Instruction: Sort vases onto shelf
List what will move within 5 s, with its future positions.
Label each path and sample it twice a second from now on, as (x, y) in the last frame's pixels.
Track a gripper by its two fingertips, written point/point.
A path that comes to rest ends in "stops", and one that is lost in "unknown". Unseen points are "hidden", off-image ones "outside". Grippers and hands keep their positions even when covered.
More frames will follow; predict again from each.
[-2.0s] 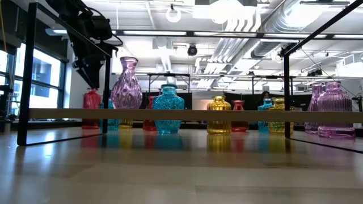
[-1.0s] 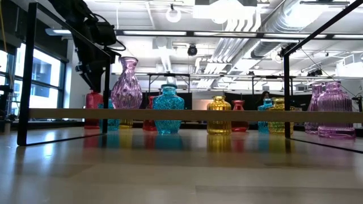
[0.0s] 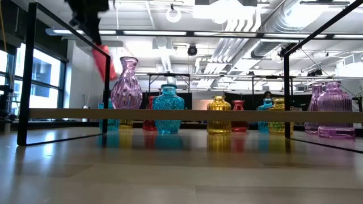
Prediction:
tall red ribbed bottle vase: (104, 62) (142, 36) (160, 40) (167, 50) (164, 65) (161, 80) stops
robot's left gripper: (100, 43)/(101, 43) (135, 10)/(135, 9) (156, 20)/(157, 19) (162, 25)/(162, 24) (167, 52)/(166, 52) (162, 54)/(161, 53) (161, 53)/(160, 53) (162, 53)/(161, 51) (170, 35)/(168, 31) (155, 13)/(155, 11) (125, 12)/(127, 10)

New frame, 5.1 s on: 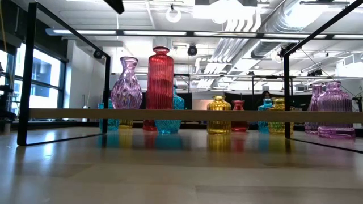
robot's left gripper: (121, 14)/(123, 13) (89, 22)/(92, 21) (63, 28)/(66, 25) (62, 44)/(66, 42) (64, 44)/(68, 41) (56, 48)/(60, 46) (55, 48)/(58, 47) (55, 48)/(58, 47) (53, 49)/(56, 48) (54, 48)/(57, 48) (62, 44)/(65, 43)
robot's right gripper: outside (186, 21)/(186, 21) (188, 54)/(188, 54) (184, 56)/(184, 56) (182, 59)/(182, 59) (206, 79)/(206, 79) (232, 54)/(232, 54) (228, 64)/(228, 64) (226, 55)/(226, 55) outside outside

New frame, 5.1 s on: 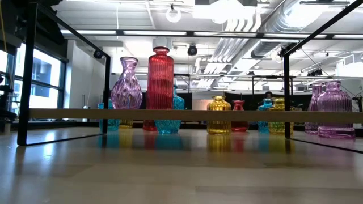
red round-bellied vase: (239, 116) (239, 116) (239, 116) (239, 116) (239, 116) (239, 116) (239, 116) (239, 116) (239, 116) (228, 103) (218, 79)
robot's right gripper: outside (242, 8)/(242, 8) (231, 56)/(231, 56) (228, 74)/(228, 74) (226, 82)/(226, 82) (227, 86)/(227, 87) (228, 92)/(233, 93) (230, 102)/(235, 103) (234, 108)/(238, 108) (227, 92)/(227, 92) (219, 66)/(219, 66)

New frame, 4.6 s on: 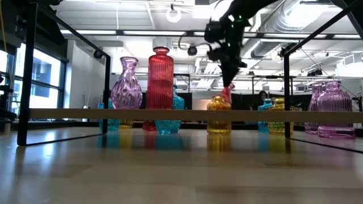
red round-bellied vase: (225, 99) (217, 74) (211, 57) (201, 54) (185, 71) (177, 74) (171, 76) (165, 78) (161, 78) (156, 76) (155, 74)
robot's right gripper: (224, 87)/(224, 87) (219, 62)/(219, 62) (218, 43)/(218, 43) (207, 28)/(207, 28) (192, 52)/(192, 52) (177, 45)/(177, 45) (171, 51)/(171, 51) (174, 57)/(174, 57) (170, 54)/(171, 55) (162, 45)/(164, 48) (152, 20)/(154, 24)

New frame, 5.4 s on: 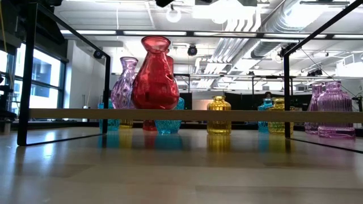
robot's right gripper: (160, 3)/(160, 3) (164, 39)/(164, 39) (162, 55)/(162, 55) (160, 60)/(160, 60) (162, 56)/(162, 56) (121, 35)/(121, 35) (138, 49)/(138, 49) (146, 57)/(146, 57) (147, 60)/(147, 60) (148, 61)/(148, 61) (159, 57)/(159, 57)

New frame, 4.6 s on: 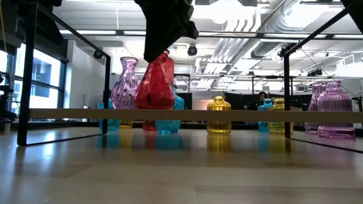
robot's left gripper: (62, 44)/(63, 41) (62, 44)/(63, 41) (69, 40)/(71, 36) (76, 42)/(77, 39) (106, 44)/(107, 41) (121, 57)/(124, 56) (101, 84)/(103, 84) (105, 88)/(104, 88) (103, 94)/(98, 94) (112, 92)/(109, 93) (113, 105)/(110, 106)
robot's right gripper: (148, 60)/(148, 60) (178, 56)/(178, 56) (219, 12)/(219, 12) (218, 46)/(218, 46) (191, 42)/(191, 42) (192, 64)/(192, 64) (202, 44)/(202, 44) outside outside outside outside

